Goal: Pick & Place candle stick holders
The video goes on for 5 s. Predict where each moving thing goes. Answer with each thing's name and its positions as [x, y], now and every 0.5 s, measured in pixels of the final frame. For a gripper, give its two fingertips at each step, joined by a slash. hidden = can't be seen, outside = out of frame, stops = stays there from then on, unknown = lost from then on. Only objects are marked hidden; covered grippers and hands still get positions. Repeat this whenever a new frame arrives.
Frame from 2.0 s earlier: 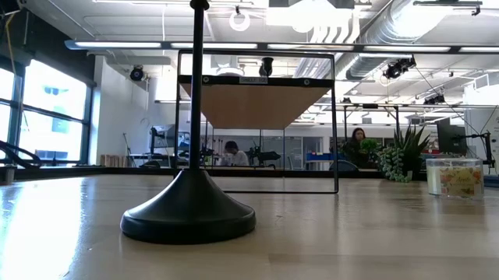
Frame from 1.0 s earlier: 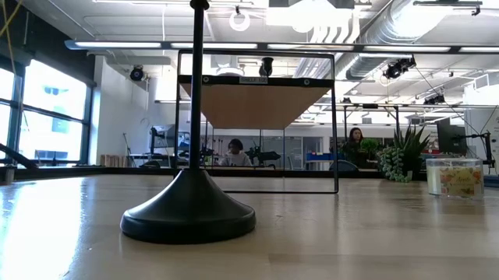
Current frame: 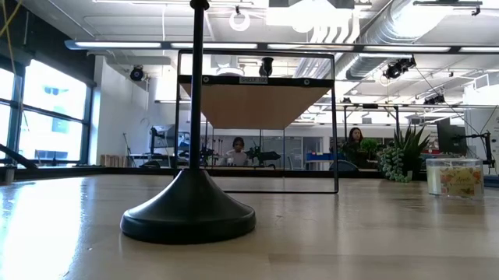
small black candlestick holder: hidden hidden hidden hidden hidden [380, 11] [331, 30] [279, 31] [277, 37] [282, 40] [284, 43]
robot's right gripper: outside outside outside outside outside outside [327, 4]/[327, 4] [270, 4]/[270, 5] [267, 19]/[267, 19] [276, 33]/[276, 33] [276, 42]/[276, 42]

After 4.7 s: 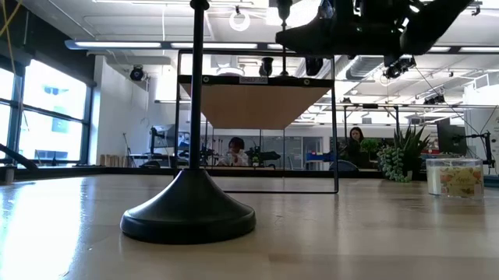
robot's right gripper: [277, 34]/[277, 35] [277, 41]/[276, 44] [277, 35]/[275, 47] [277, 20]/[273, 36] [277, 14]/[273, 32] outside/[269, 14] outside outside outside [434, 13]/[416, 33] [455, 32]/[439, 55]

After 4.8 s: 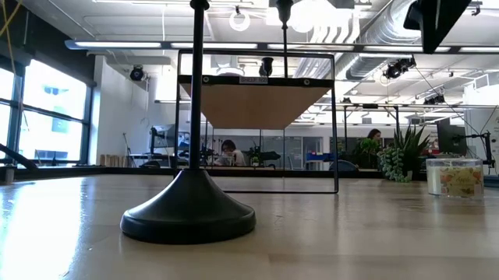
robot's right gripper: [445, 30]/[430, 51] [446, 17]/[436, 46] [465, 6]/[459, 39] [432, 28]/[431, 51] [460, 61]/[459, 73] [467, 72]/[456, 84] [477, 69]/[456, 84] [477, 70]/[451, 83] [487, 65]/[453, 81] [461, 58]/[421, 82] [482, 126]/[437, 137]

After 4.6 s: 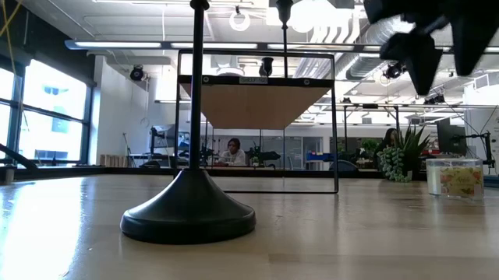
glass candle jar with floral label: [455, 178] [455, 178] [455, 178] [455, 178] [455, 178] [453, 174] [455, 174] [462, 177] [468, 179] [470, 174] [453, 126]
robot's right gripper: [466, 74]/[425, 94] [478, 133]/[435, 142] [462, 136]/[423, 141] [456, 149]/[419, 149] [468, 148]/[425, 150] [468, 151]/[426, 153] [468, 158]/[427, 161] [477, 158]/[432, 163] [481, 176]/[441, 180] [475, 175]/[449, 179] [460, 130]/[436, 140]

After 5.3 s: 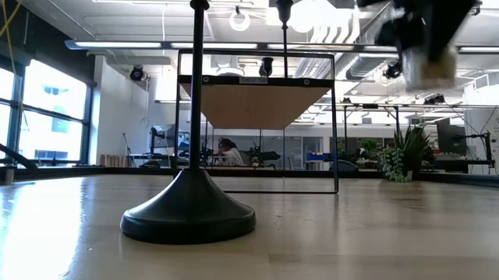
robot's right gripper: [433, 63]/[412, 78] outside outside outside outside outside outside outside outside outside outside

